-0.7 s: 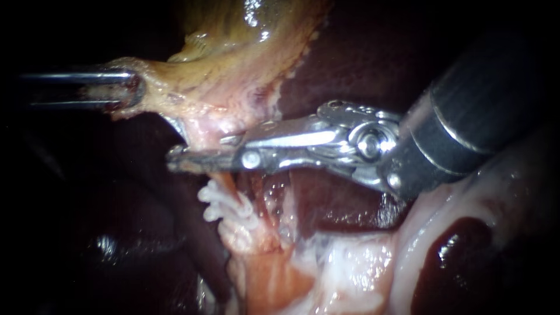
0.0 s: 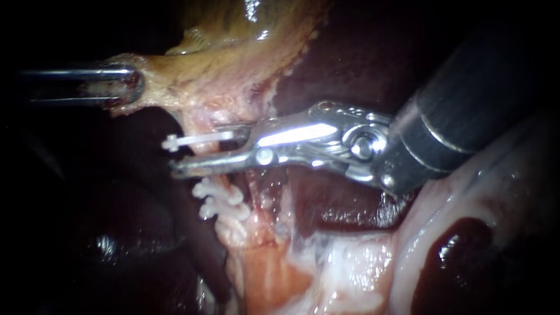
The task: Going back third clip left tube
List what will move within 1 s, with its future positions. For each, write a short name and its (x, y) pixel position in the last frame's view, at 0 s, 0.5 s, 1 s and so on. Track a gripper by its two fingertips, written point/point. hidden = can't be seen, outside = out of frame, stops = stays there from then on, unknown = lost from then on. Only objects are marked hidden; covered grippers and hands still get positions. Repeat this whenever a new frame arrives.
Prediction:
right gripper: (177, 141)/(172, 169) (239, 142)/(237, 197) (302, 147)/(304, 203)

